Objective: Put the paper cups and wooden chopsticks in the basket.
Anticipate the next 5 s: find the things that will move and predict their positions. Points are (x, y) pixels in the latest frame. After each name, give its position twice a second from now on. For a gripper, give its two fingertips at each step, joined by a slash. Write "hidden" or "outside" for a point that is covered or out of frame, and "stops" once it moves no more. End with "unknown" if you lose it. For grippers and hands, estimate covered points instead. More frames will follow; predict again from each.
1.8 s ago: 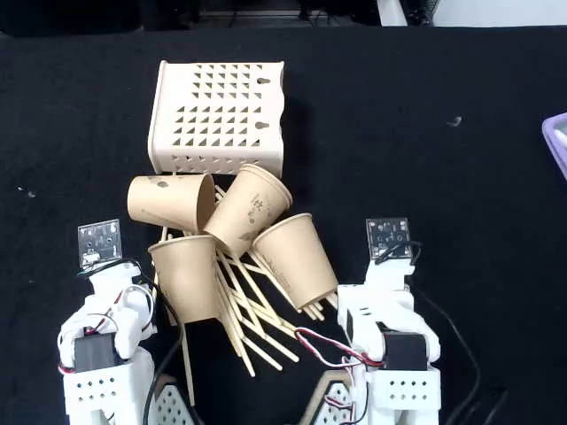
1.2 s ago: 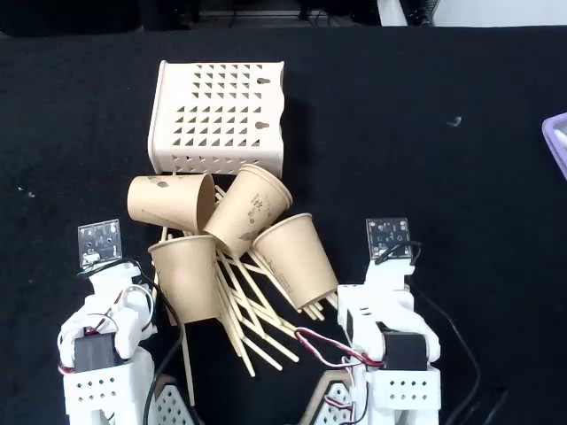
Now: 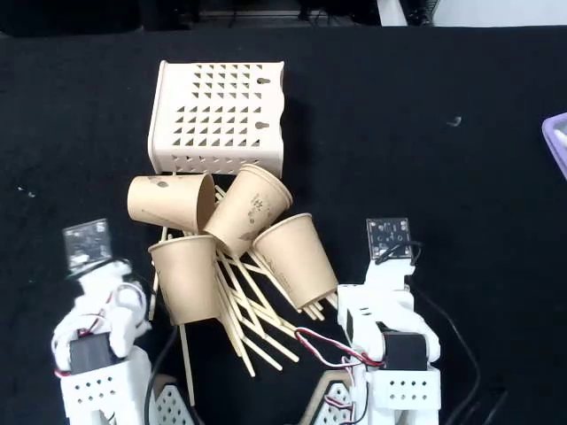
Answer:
beige perforated plastic basket: (217, 118) (217, 118) (217, 118) (217, 118) (217, 118) (210, 110) (189, 102) (159, 95) (129, 89) (153, 81) (203, 87)
left gripper: (120, 301)/(112, 302) (43, 261)/(37, 267) (12, 176)/(8, 185) (90, 147)/(77, 153) (151, 117)/(144, 123) (151, 108)/(146, 115) (138, 101)/(134, 107) (125, 91)/(121, 97) (112, 81)/(108, 87) (141, 82)/(136, 87) (179, 92)/(173, 96)
right gripper: (369, 298)/(377, 298) (362, 220)/(391, 223) (422, 189)/(465, 182) (372, 182)/(413, 175) (350, 211)/(386, 205) (349, 219)/(384, 212) stops

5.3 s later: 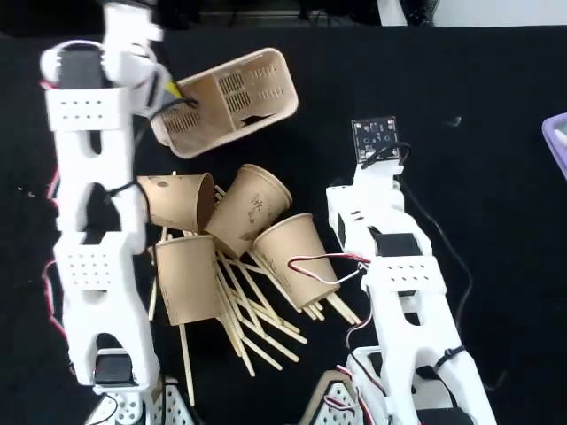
beige perforated plastic basket: (224, 103) (214, 102) (184, 122) (206, 133) (220, 122) (221, 97) (221, 100) (219, 102) (220, 109) (224, 119) (230, 131)
brown paper cup: (297, 260) (297, 260) (297, 260) (300, 260) (325, 252) (367, 240) (377, 237) stops
brown paper cup: (172, 202) (172, 202) (172, 202) (173, 203) (174, 202) (174, 195) (177, 182) (179, 178) (177, 184) (176, 191) (175, 197)
brown paper cup: (187, 278) (187, 278) (187, 278) (186, 286) (186, 290) stops
left gripper: (184, 98)/(178, 103) (167, 95)/(161, 99) (138, 101)/(132, 104) (153, 106)/(147, 109) (163, 89)/(157, 92) (164, 58)/(158, 63) (167, 60)/(156, 66) (171, 70)/(154, 77) (170, 90)/(156, 95) (173, 108)/(160, 111) (176, 126)/(165, 127)
right gripper: (349, 220)/(384, 214) (349, 220)/(384, 214) (349, 220)/(384, 214) (349, 220)/(384, 214) (349, 220)/(384, 214) (356, 213)/(391, 209) (369, 204)/(405, 203) stops

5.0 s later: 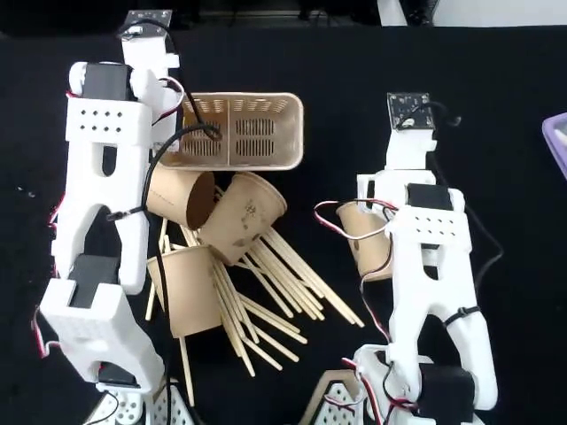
beige perforated plastic basket: (230, 131) (227, 139) (225, 112) stops
brown paper cup: (376, 236) (376, 236) (378, 237) (376, 238) (369, 239) (343, 231) (301, 158) (259, 85) (245, 65) (251, 81) (252, 88)
brown paper cup: (175, 197) (167, 213) (158, 217) stops
left gripper: (176, 126)/(165, 127) (174, 131)/(162, 133) (178, 89)/(160, 94) (138, 85)/(126, 98) (89, 164)/(82, 173) (98, 190)/(94, 205) (103, 192)/(103, 209) (108, 195)/(112, 213) stops
right gripper: (372, 205)/(408, 205) (372, 205)/(408, 205) (377, 194)/(412, 195) (367, 198)/(396, 199) (367, 200)/(385, 202) (366, 193)/(375, 194) (328, 125)/(338, 126) (291, 58)/(300, 57) (274, 39)/(285, 37) (272, 52)/(285, 50) (278, 110)/(303, 101)

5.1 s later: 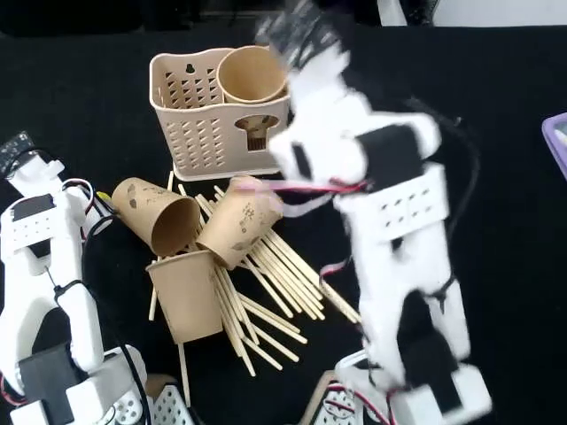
brown paper cup: (241, 220) (241, 220) (229, 222) (218, 224) (217, 223) (217, 224) (195, 234) (229, 224) (245, 192) (246, 184) (243, 185)
brown paper cup: (157, 215) (157, 215) (154, 213) (151, 212) (151, 212) (151, 212) (146, 209) stops
brown paper cup: (187, 296) (187, 296) (180, 297) (174, 298) (174, 298) (174, 298) (161, 312) (157, 321) stops
right gripper: (280, 124)/(307, 113) (251, 196)/(275, 180) (237, 230)/(257, 212) (236, 237)/(256, 218) (235, 228)/(256, 209) (228, 227)/(250, 207) (220, 228)/(236, 213) (241, 238)/(261, 219) (260, 209)/(285, 194) (257, 201)/(283, 186) (254, 199)/(274, 188)

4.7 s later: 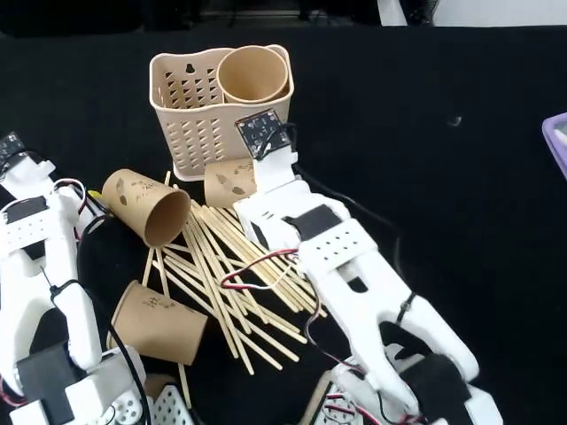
brown paper cup: (246, 184) (241, 185) (253, 190) (319, 203) (358, 193) (349, 151) (289, 56) (259, 66) (253, 78) stops
brown paper cup: (148, 207) (148, 207) (145, 208) (144, 209) (144, 209) (144, 209) (144, 209) (144, 209) (144, 209) (143, 202) (142, 193)
left gripper: (102, 194)/(112, 215) (102, 194)/(112, 215) (102, 194)/(112, 215) (102, 194)/(112, 215) (102, 194)/(112, 215) (102, 194)/(112, 215) (102, 194)/(112, 215) (102, 194)/(112, 215) (103, 200)/(112, 219) (125, 204)/(130, 223) (151, 208)/(152, 227)
right gripper: (253, 200)/(279, 186) (254, 199)/(270, 189) (258, 202)/(268, 196) (308, 215)/(317, 210) (337, 206)/(346, 201) (320, 166)/(329, 160) (250, 73)/(260, 67) (232, 64)/(241, 58) (233, 67)/(253, 56) (273, 121)/(297, 110) (322, 189)/(348, 178)

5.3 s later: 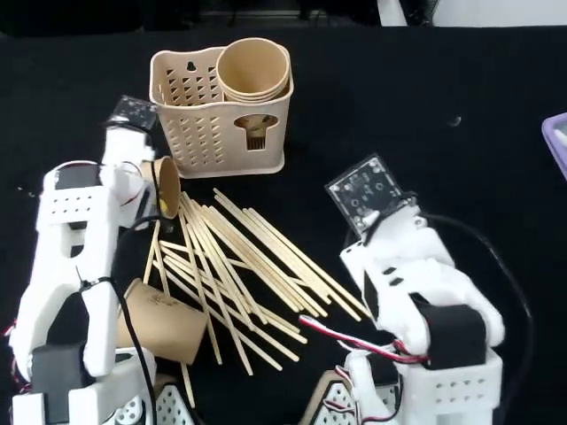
brown paper cup: (142, 188) (142, 186) (142, 186) (138, 185) (121, 174) (93, 147) (134, 103) (234, 64) (252, 71) stops
left gripper: (167, 210)/(166, 229) (159, 194)/(156, 209) (171, 184)/(164, 192) (167, 174)/(161, 181) (134, 157)/(129, 165) (88, 130)/(82, 138) (120, 94)/(113, 101) (222, 66)/(215, 72) (225, 63)/(216, 71) (185, 50)/(177, 64) (145, 37)/(138, 57)
right gripper: (352, 229)/(378, 219) (344, 232)/(370, 222) (339, 243)/(364, 233) (338, 256)/(362, 246) stops

